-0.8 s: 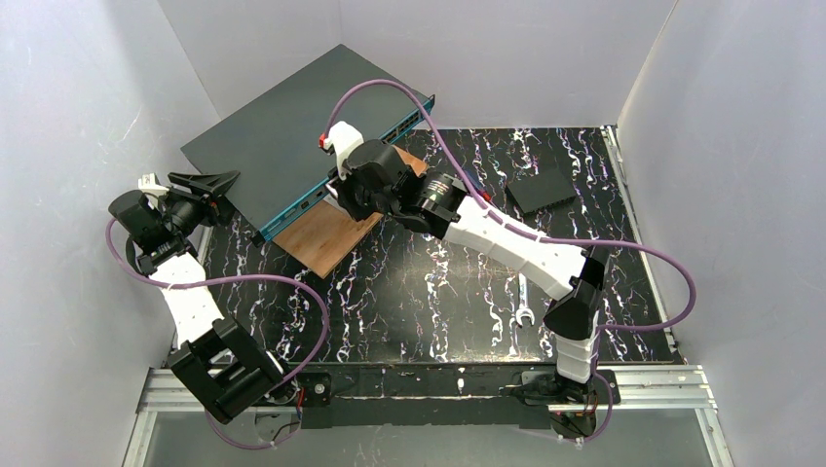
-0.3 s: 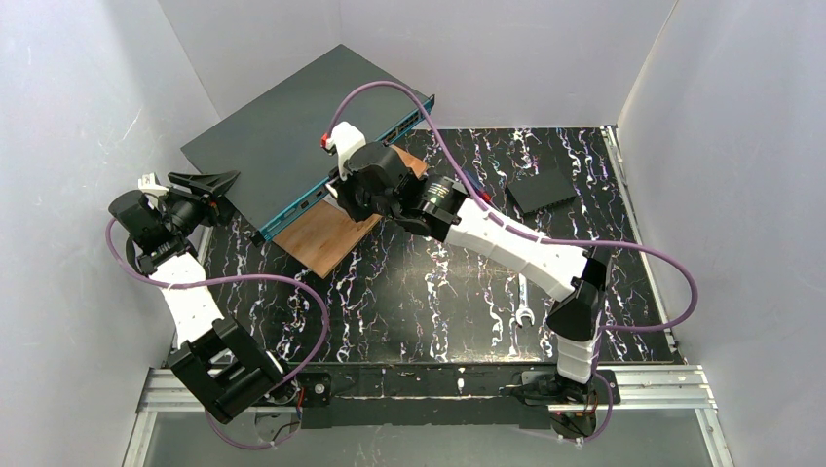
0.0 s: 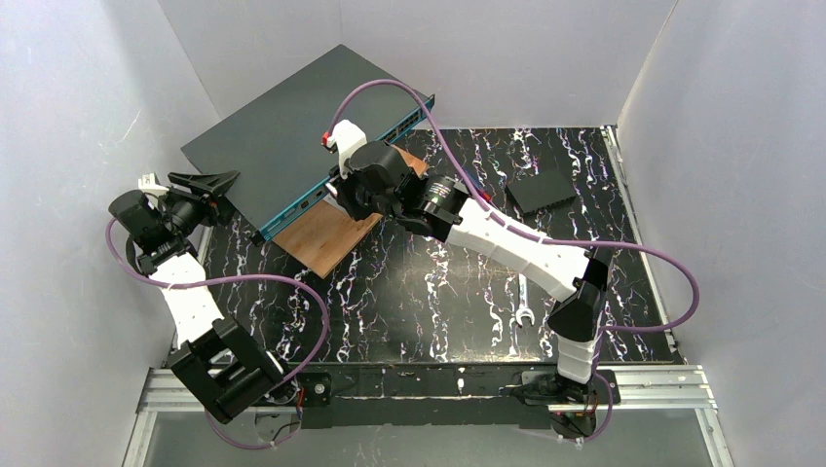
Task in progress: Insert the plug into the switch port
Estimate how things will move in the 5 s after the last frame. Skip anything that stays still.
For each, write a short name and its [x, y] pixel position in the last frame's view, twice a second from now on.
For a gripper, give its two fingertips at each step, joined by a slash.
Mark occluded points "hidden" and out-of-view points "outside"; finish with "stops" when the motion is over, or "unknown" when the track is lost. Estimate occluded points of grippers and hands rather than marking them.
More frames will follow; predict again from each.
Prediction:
robot's right gripper: [339, 198]/[343, 195] [333, 194]/[337, 190] [334, 195]/[338, 192] [336, 197]/[340, 194] [333, 190]/[337, 187] [330, 186]/[334, 183] [328, 184]/[331, 181] [332, 189]/[343, 181] [340, 184]/[340, 184] [337, 190]/[337, 190] [336, 192]/[336, 192]

